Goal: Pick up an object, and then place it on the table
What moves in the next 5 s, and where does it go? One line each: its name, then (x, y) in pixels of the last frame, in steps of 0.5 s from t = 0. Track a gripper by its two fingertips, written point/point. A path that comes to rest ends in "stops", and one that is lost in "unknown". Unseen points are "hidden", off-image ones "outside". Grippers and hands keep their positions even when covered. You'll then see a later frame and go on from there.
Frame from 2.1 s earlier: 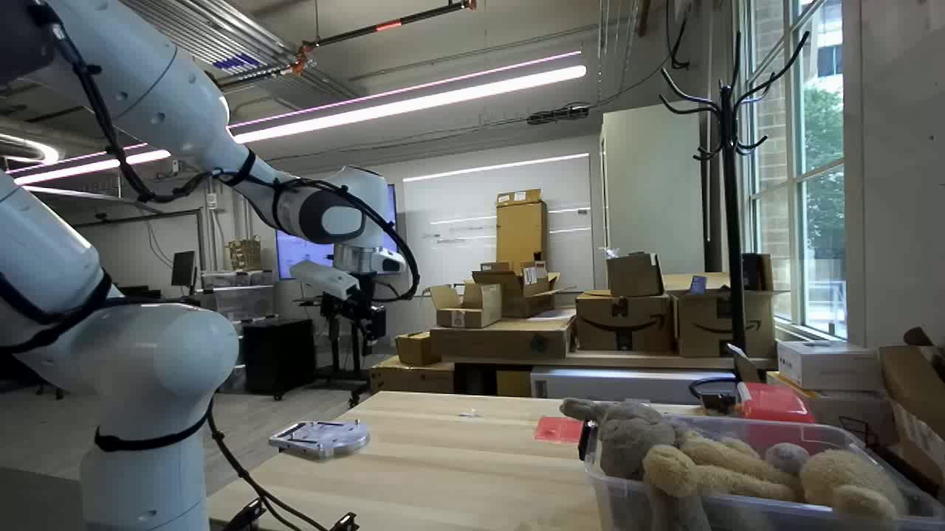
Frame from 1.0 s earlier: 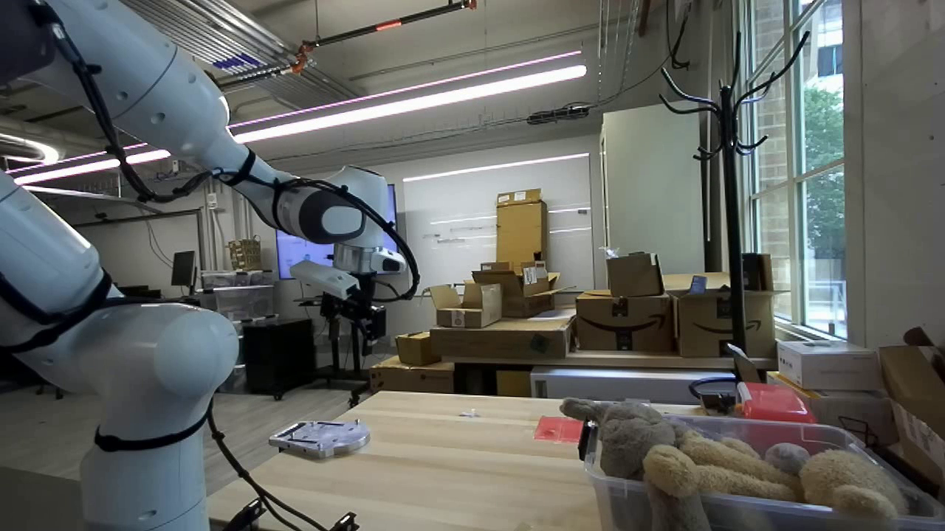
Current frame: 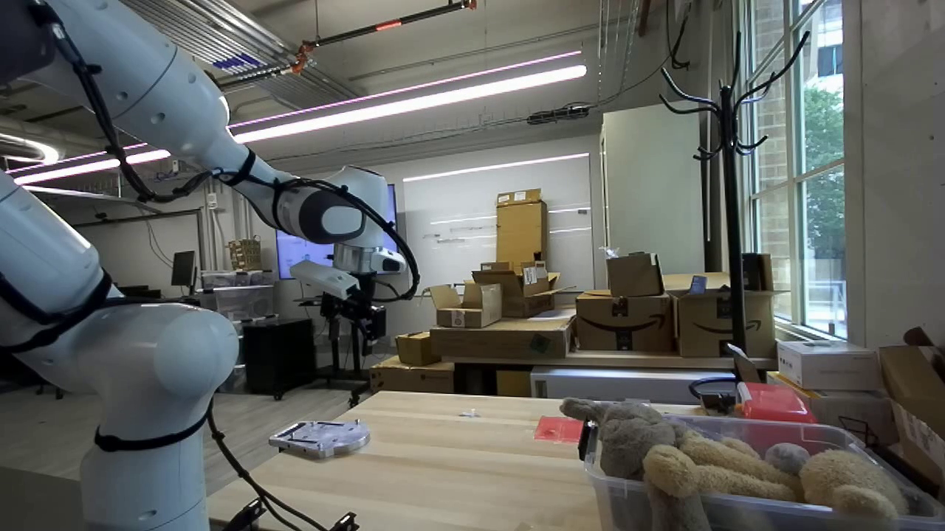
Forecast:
gripper: (368, 354)/(335, 341) (379, 347)/(347, 336) (382, 339)/(350, 333) (381, 332)/(349, 333) (383, 336)/(350, 337) (391, 360)/(358, 359) (398, 381)/(368, 375) (433, 400)/(404, 394) (453, 422)/(425, 416) (464, 451)/(437, 442) (469, 462)/(450, 455)

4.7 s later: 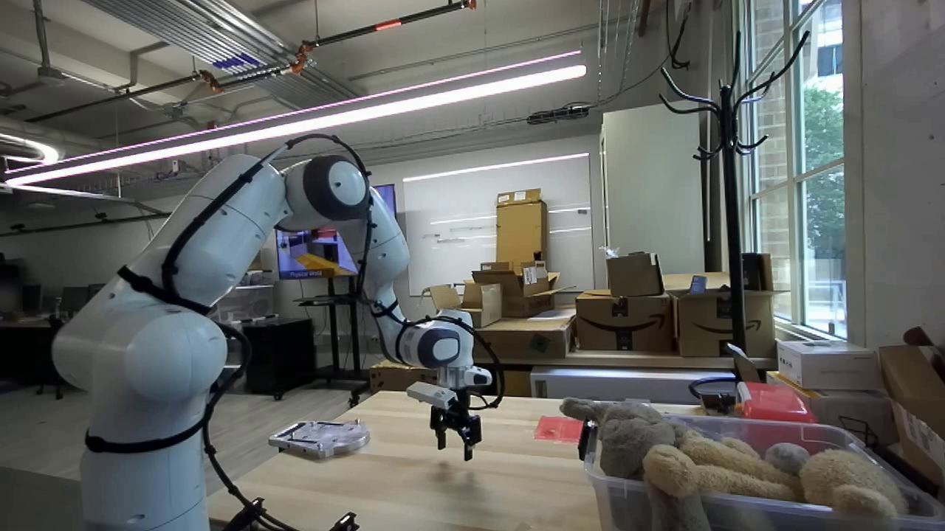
gripper: (469, 460)/(442, 450) (467, 460)/(456, 456) (462, 457)/(462, 457) (459, 433)/(459, 433) (449, 371)/(449, 371) (414, 324)/(414, 324) (369, 348)/(369, 348) (365, 383)/(365, 383) (365, 414)/(365, 414) (366, 441)/(365, 441) (372, 449)/(372, 449)

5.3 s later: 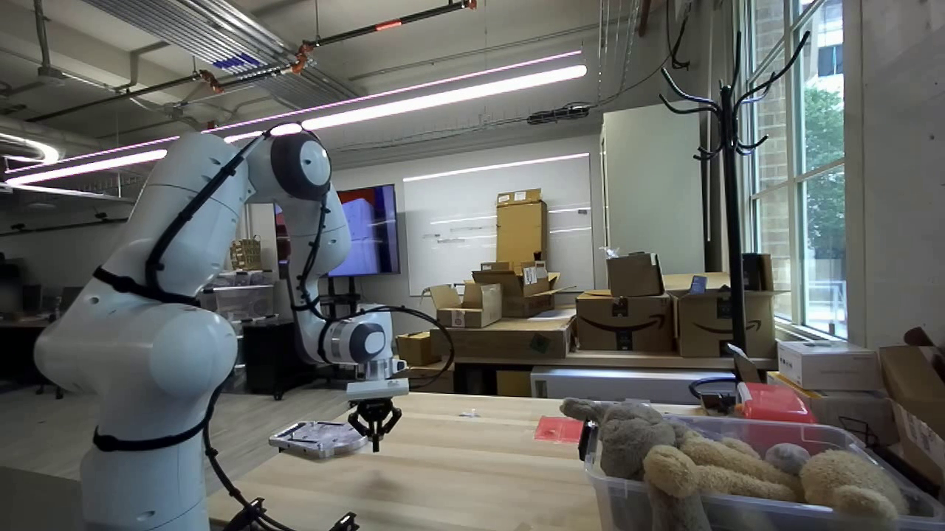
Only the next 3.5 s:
gripper: (376, 451)/(376, 451) (377, 457)/(377, 457) (388, 455)/(368, 458) (397, 449)/(361, 456) (399, 441)/(364, 447) (399, 400)/(364, 408) (398, 367)/(361, 372) (393, 353)/(356, 353)

